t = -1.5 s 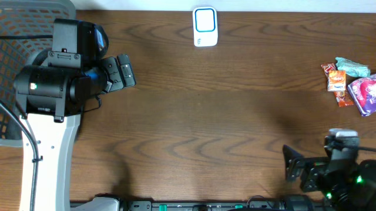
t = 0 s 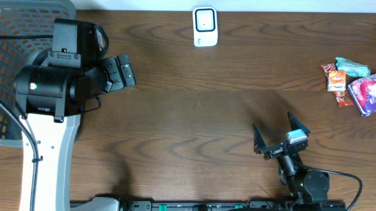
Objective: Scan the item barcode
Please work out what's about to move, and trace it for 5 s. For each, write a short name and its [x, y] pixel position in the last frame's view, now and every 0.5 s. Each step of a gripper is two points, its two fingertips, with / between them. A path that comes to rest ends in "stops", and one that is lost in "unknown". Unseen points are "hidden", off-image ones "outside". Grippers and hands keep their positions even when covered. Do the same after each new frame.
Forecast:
robot's left gripper: [92, 78]/[129, 70] [92, 78]/[129, 70] [92, 78]/[129, 70] [92, 78]/[129, 70] [92, 78]/[129, 70] [89, 77]/[126, 70] [85, 82]/[122, 76] [108, 106]/[140, 104] [117, 117]/[146, 120] [114, 119]/[143, 123] [103, 118]/[133, 120]

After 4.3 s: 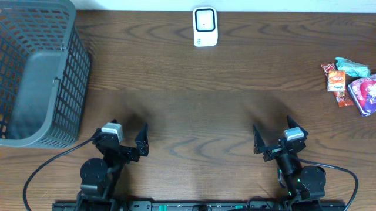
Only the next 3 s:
robot's left gripper: [116, 119]/[145, 124] [108, 116]/[138, 119] [102, 118]/[133, 120] stops

